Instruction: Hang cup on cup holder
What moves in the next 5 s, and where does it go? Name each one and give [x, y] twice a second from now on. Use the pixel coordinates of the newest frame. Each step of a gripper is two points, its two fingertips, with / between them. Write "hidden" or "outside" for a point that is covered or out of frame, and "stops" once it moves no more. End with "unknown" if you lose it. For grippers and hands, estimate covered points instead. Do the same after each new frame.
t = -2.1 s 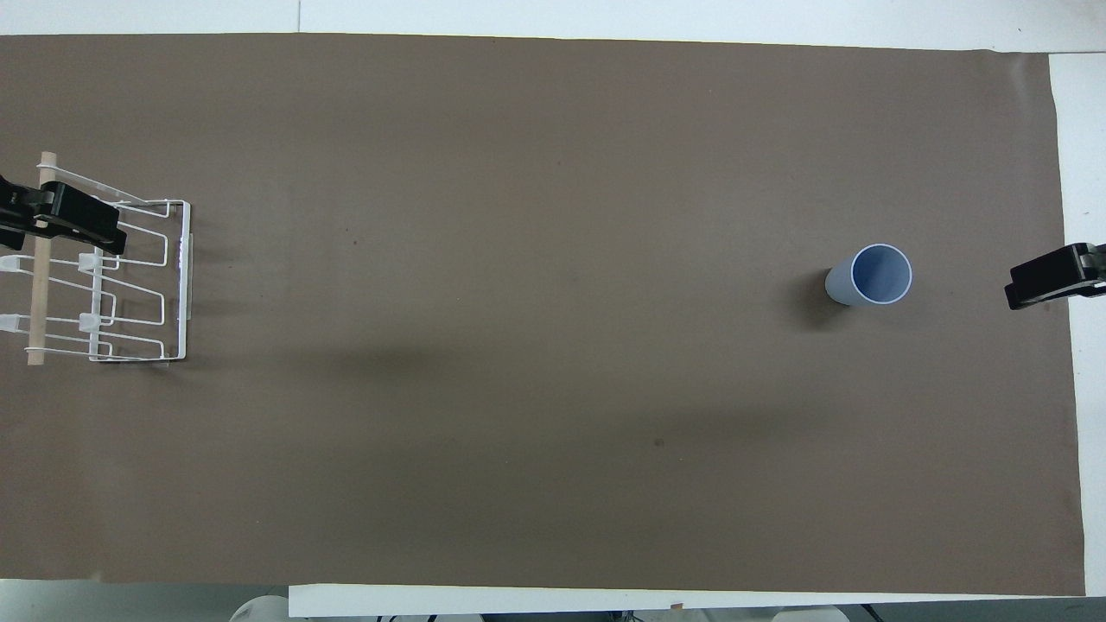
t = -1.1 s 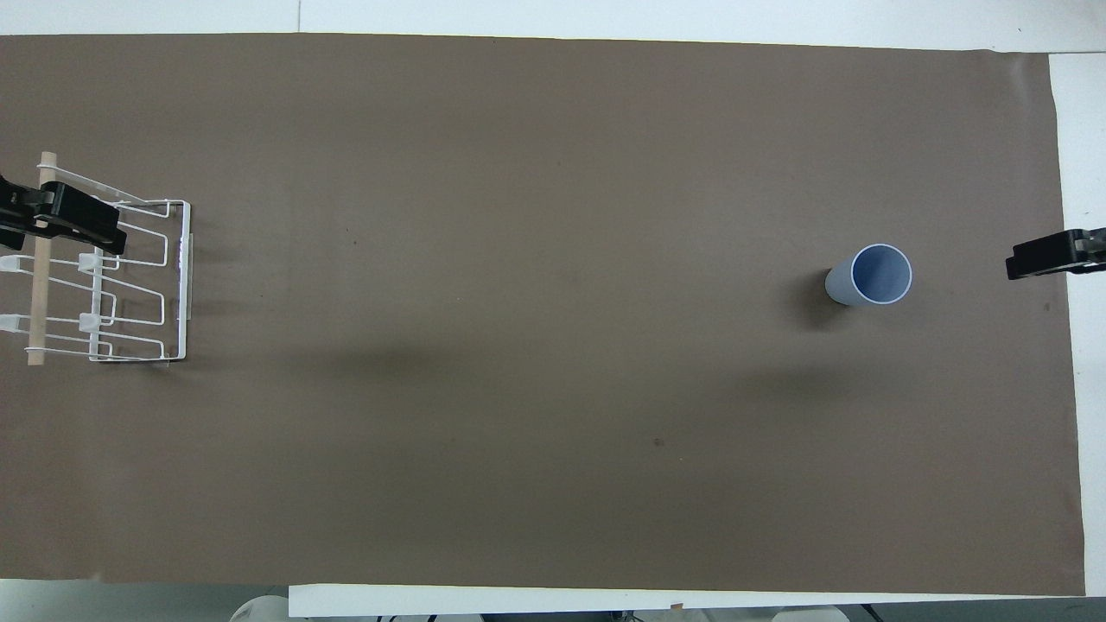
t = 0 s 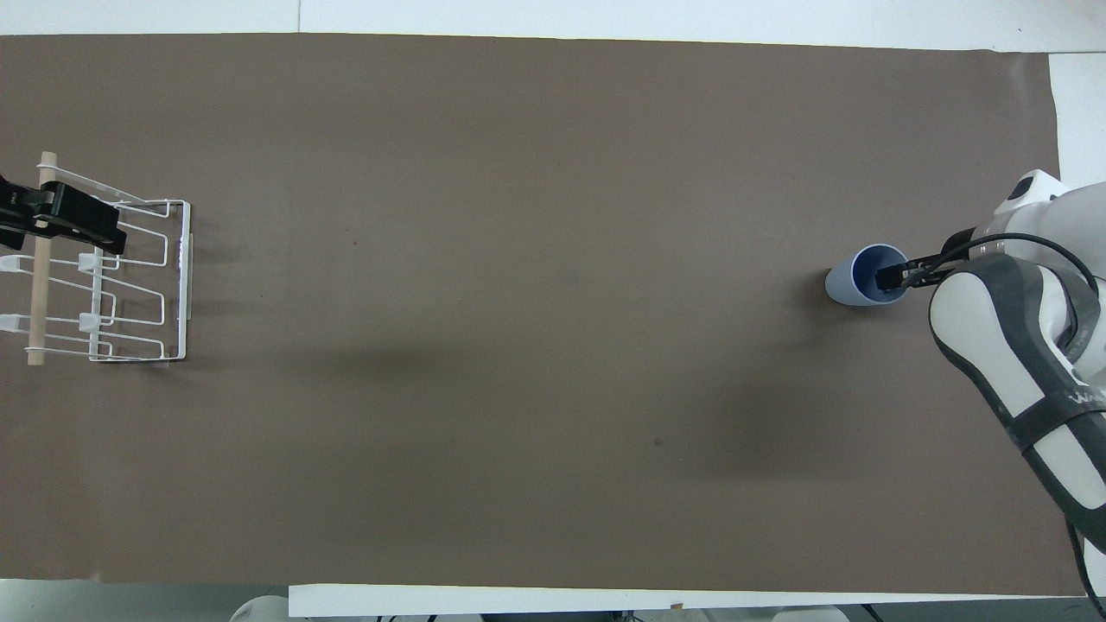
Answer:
light blue cup: [866, 275] [863, 279] [801, 280] [670, 252] [571, 250] [519, 261] [520, 261] [520, 260] [502, 250] [437, 212] [237, 184]
robot's left gripper: [111, 242]/[15, 239] [111, 242]/[15, 239] [113, 241]/[17, 238] [207, 205]/[133, 260] [384, 186]/[356, 284] [469, 231]/[472, 333] [482, 222]/[488, 321] [487, 220]/[493, 299] [479, 219]/[483, 290] [399, 174]/[406, 245] [169, 137]/[168, 205]
robot's right gripper: [930, 270]/[884, 278] [894, 273]/[891, 273] [836, 276]/[834, 276] [709, 251]/[708, 251] [592, 268]/[592, 267] [546, 282]/[545, 280] [548, 283]/[547, 281] [546, 281]/[545, 279] [549, 286]/[545, 267] [707, 263]/[671, 244] [905, 262]/[842, 261]

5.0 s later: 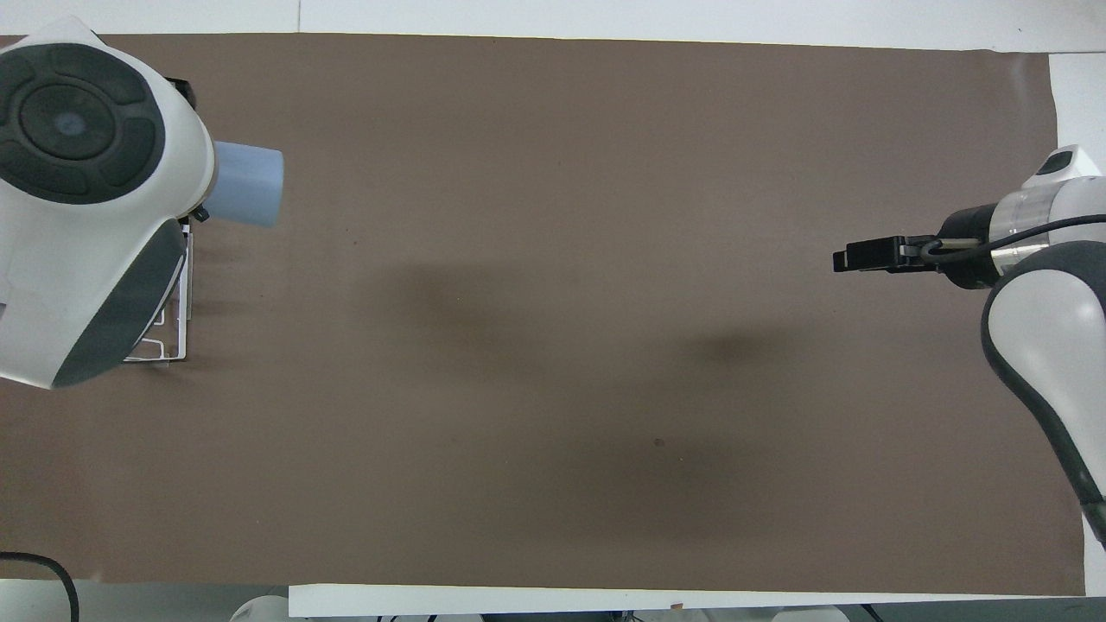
light blue cup: [230, 183] hidden hidden hidden hidden hidden hidden [126, 218] stops
robot's left gripper: [162, 136]/[161, 204] [84, 113]/[64, 173] [49, 106]/[15, 161] [32, 134]/outside [95, 144]/[63, 194] [103, 129]/[68, 194] [56, 89]/[15, 160] [23, 94]/outside [66, 207]/outside [130, 238]/[40, 237] [159, 237]/[69, 230]
robot's right gripper: [910, 262]/[847, 262] outside/[1037, 269] outside/[1054, 302] outside/[1039, 305] outside/[1047, 300] stops

